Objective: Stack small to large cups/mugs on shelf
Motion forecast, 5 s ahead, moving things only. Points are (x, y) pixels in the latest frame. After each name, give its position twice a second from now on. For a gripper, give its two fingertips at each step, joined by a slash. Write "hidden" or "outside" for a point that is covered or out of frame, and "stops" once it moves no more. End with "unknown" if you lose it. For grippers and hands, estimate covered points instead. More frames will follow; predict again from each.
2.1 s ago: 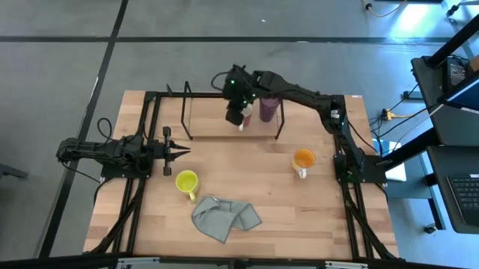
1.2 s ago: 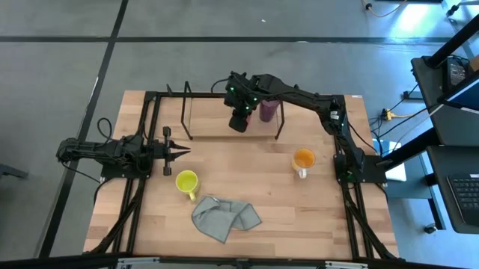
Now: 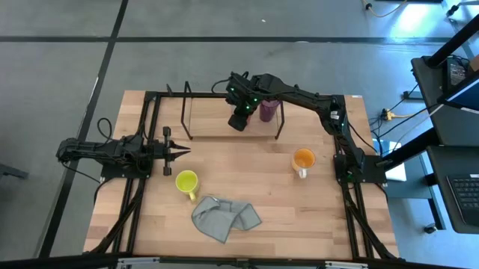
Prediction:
robot's right gripper: (237, 118)/(237, 117) (237, 116)/(237, 116) (238, 115)/(238, 115) (239, 114)/(239, 114) (230, 121)/(231, 121) (224, 102)/(224, 102) (224, 104)/(224, 104) (227, 103)/(227, 103) (231, 103)/(231, 103) (233, 104)/(233, 104) (228, 108)/(228, 108)

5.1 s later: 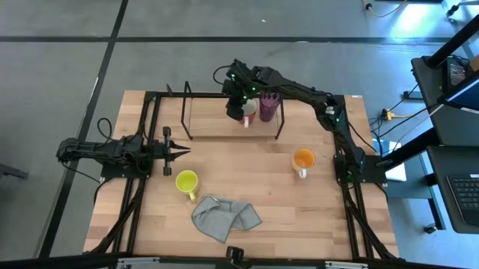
white mug with orange interior: (303, 162) (303, 162) (303, 162) (303, 162) (303, 162) (303, 162) (303, 162) (303, 162) (303, 163) (302, 163) (294, 160)
robot's right gripper: (226, 108)/(226, 107) (229, 91)/(229, 88) (266, 106)/(268, 102) (278, 149)/(279, 144) (311, 162)/(315, 160) (313, 154)/(316, 153) (309, 151)/(311, 148) (305, 153)/(307, 149) (304, 153)/(305, 151) (304, 153)/(304, 152) (297, 149)/(297, 149)

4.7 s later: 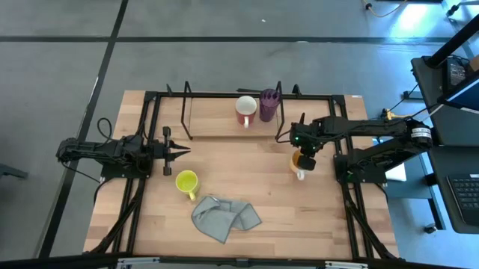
white mug with orange interior: (301, 164) (286, 160) (264, 162) (243, 163) (237, 162) (235, 160) (229, 159) stops
robot's left gripper: (191, 149)/(191, 151) (191, 149)/(191, 151) (191, 149)/(191, 151) (191, 149)/(191, 151) (191, 149)/(191, 151) (191, 149)/(191, 151) (191, 149)/(191, 151) (191, 149)/(191, 151) (188, 146)/(188, 148) (178, 138)/(178, 139) (177, 129)/(177, 130)
robot's right gripper: (303, 153)/(303, 152) (292, 148)/(292, 148) (264, 152)/(264, 151) (236, 151)/(236, 151) (235, 153)/(235, 152) (233, 151)/(233, 149) (229, 150)/(229, 147) (228, 146)/(228, 144) (216, 128)/(216, 126) (247, 133)/(248, 130) (248, 187)/(247, 183)

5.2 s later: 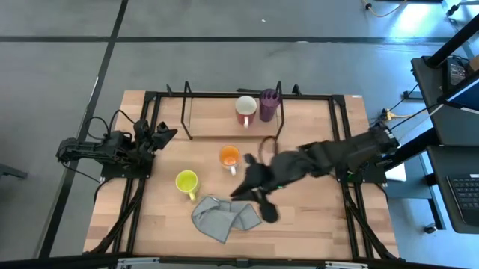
robot's left gripper: (177, 130)/(177, 131) (178, 130)/(177, 131) (178, 127)/(177, 128) (166, 115)/(166, 116) (185, 128)/(186, 129) (204, 127)/(205, 128) (199, 135)/(201, 135) (208, 125)/(210, 124) (225, 122)/(226, 120) (226, 119)/(227, 117) (214, 148)/(214, 147)
robot's right gripper: (233, 197)/(232, 194) (286, 152)/(285, 150) (298, 154)/(298, 152) (294, 161)/(294, 159) stops

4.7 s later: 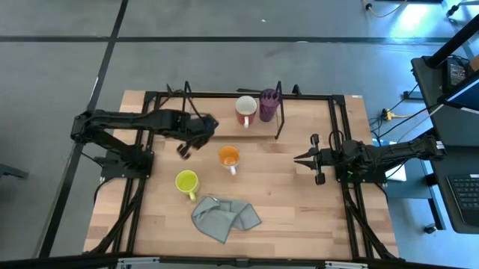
white mug with orange interior: (230, 158) (230, 158) (230, 158) (230, 158) (230, 158) (230, 158) (230, 158) (228, 158) (228, 158) (228, 158) (211, 150)
robot's left gripper: (208, 141)/(209, 139) (202, 158)/(202, 157) (208, 153)/(209, 152) (219, 157)/(220, 157) (219, 162)/(224, 159) (216, 160)/(221, 157) (216, 160)/(222, 158) (215, 161)/(221, 159) (219, 161)/(221, 159) (220, 160)/(220, 160) (201, 151)/(202, 151)

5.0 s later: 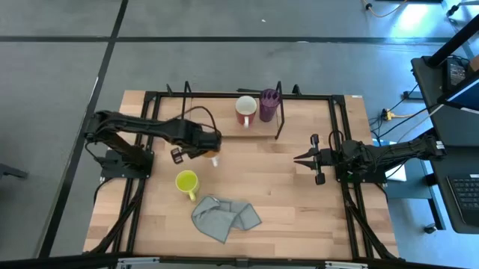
white mug with orange interior: (211, 150) (214, 130) (216, 118) (220, 117) (220, 115) stops
robot's left gripper: (201, 151)/(202, 151) (204, 130)/(204, 129) (205, 117)/(206, 117) (210, 117)/(211, 117) (211, 115)/(211, 115) (210, 114)/(213, 114) (212, 108)/(215, 107) (200, 118)/(204, 118) (201, 154)/(205, 154) (195, 171)/(199, 170) (198, 176)/(202, 175)

